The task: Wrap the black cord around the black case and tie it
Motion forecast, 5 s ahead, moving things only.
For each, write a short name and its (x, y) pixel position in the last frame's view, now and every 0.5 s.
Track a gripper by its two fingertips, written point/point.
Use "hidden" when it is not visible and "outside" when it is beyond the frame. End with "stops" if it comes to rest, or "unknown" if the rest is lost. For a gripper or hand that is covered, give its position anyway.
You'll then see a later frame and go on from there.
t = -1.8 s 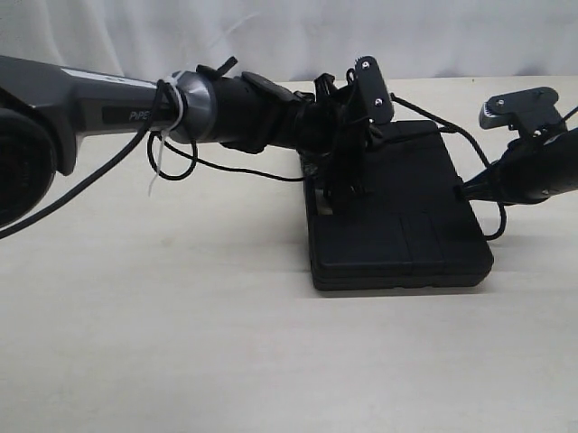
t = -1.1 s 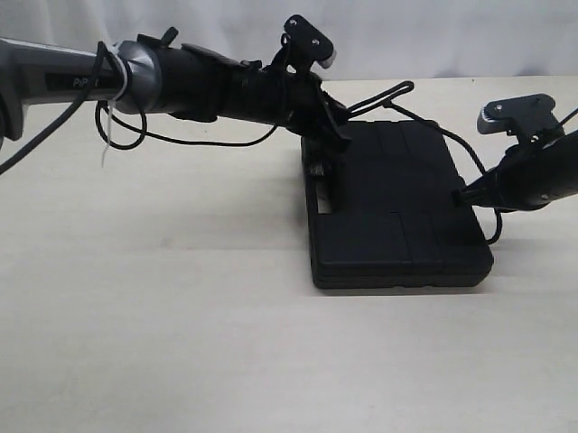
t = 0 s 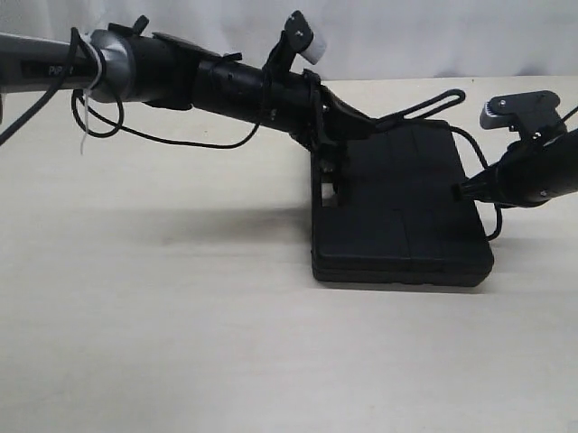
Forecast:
black cord: (416, 143) (413, 142) (412, 137) (412, 133) (410, 129) (413, 133) (420, 153) (423, 157) (424, 159) (422, 162) (421, 166)
robot's left gripper: (377, 132)/(378, 134) (367, 124)/(368, 125) (357, 108)/(358, 110) (360, 108)/(361, 109) (360, 102)/(361, 104) (362, 113)/(363, 115) (387, 156)/(387, 158) (406, 155)/(409, 165) (397, 117)/(417, 151) (398, 101)/(395, 146) (393, 106)/(393, 107)
robot's right gripper: (479, 196)/(483, 195) (480, 193)/(483, 192) (481, 184)/(485, 184) (481, 183)/(485, 183) (482, 183)/(485, 183) (483, 181)/(486, 181) (484, 179)/(487, 178) (481, 185)/(485, 185) (481, 185)/(485, 185) (444, 174)/(447, 173) (437, 174)/(445, 170)

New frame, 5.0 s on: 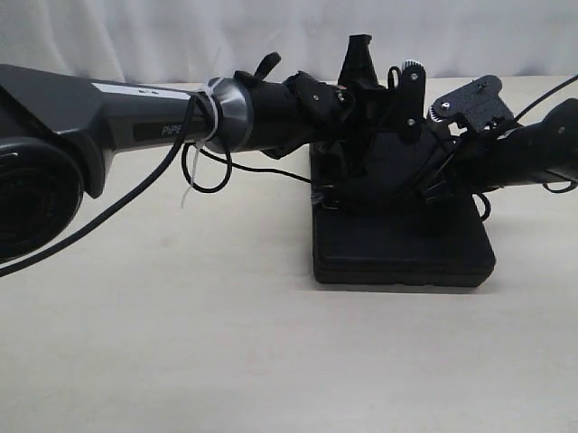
black cord: (421, 166) (419, 168) (417, 168) (421, 169) (434, 168) (448, 168) (454, 176) (457, 183) (457, 176) (457, 181) (459, 184)
robot's left gripper: (393, 106)/(393, 107) (388, 97)/(388, 98) (399, 98)/(399, 99) (444, 122)/(444, 124) (383, 151)/(379, 193) (388, 184)/(390, 206) (350, 170)/(351, 180) (362, 173)/(364, 183) (350, 166)/(353, 175) (335, 162)/(343, 194) (337, 132)/(350, 164)
robot's right gripper: (437, 174)/(445, 170) (431, 156)/(470, 136) (440, 133)/(481, 118) (461, 122)/(467, 121) (487, 115)/(490, 115) (503, 74)/(507, 74) (576, 131)/outside outside outside outside outside

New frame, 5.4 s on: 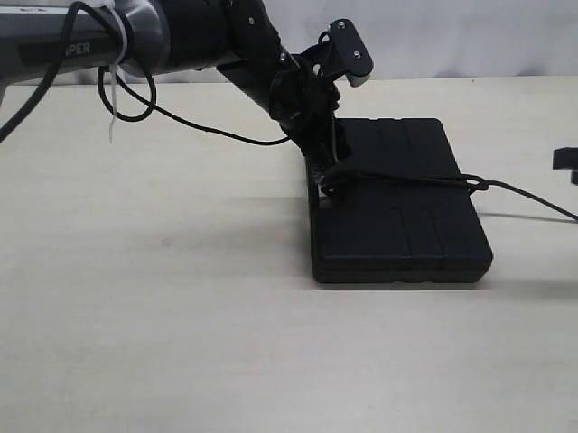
black plastic case: (396, 201) (396, 201) (390, 201) (384, 201) (361, 202) (300, 209) (267, 214) (265, 214) (267, 213) (273, 211) (277, 209)
black cord: (461, 184) (463, 185) (461, 185) (460, 185) (443, 185) (395, 189) (369, 190) (367, 188) (368, 187) (372, 186) (378, 185)
robot's left gripper: (338, 135)/(348, 159) (343, 145)/(344, 148) (343, 145)/(344, 148) (342, 146)/(344, 149) (343, 143)/(344, 146) (332, 137)/(333, 140) (322, 130)/(323, 132) (322, 130)/(323, 133) (322, 128)/(323, 131) (318, 156)/(319, 159) (323, 189)/(323, 192)
robot's right gripper: (571, 178)/(575, 179) (484, 201)/(487, 202) (411, 189)/(412, 189) (490, 194)/(493, 194) (440, 209)/(442, 210) (370, 212)/(372, 211) (350, 189)/(352, 189) (410, 172)/(430, 163) (381, 199)/(408, 172) (395, 172)/(398, 170) (393, 160)/(396, 158)

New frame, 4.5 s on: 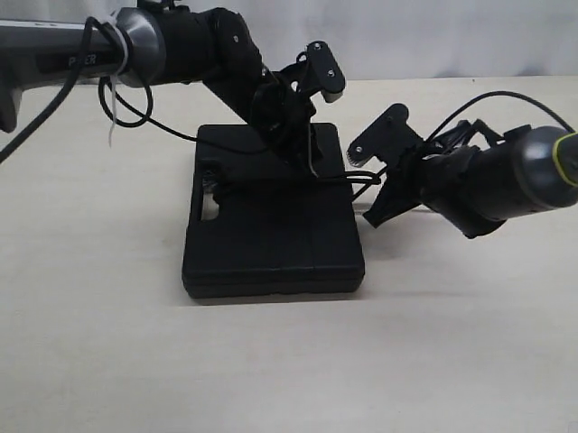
black plastic case: (273, 211) (277, 209) (280, 207) (283, 204) (278, 202) stops
black cord: (372, 186) (378, 185) (384, 183) (385, 180) (370, 171) stops
robot's left gripper: (318, 156)/(319, 159) (323, 189)/(323, 192) (276, 174)/(276, 175) (266, 172)/(266, 172) (266, 158)/(270, 176) (300, 124)/(301, 125) (218, 51)/(218, 51) (54, 6)/(54, 6) outside outside outside
robot's right gripper: (395, 172)/(398, 170) (393, 160)/(396, 158) (414, 156)/(418, 153) (442, 188)/(459, 180) (435, 152)/(470, 135) (480, 135)/(484, 134) (477, 104)/(480, 103) (504, 57)/(509, 56) (566, 127)/(571, 126) outside outside

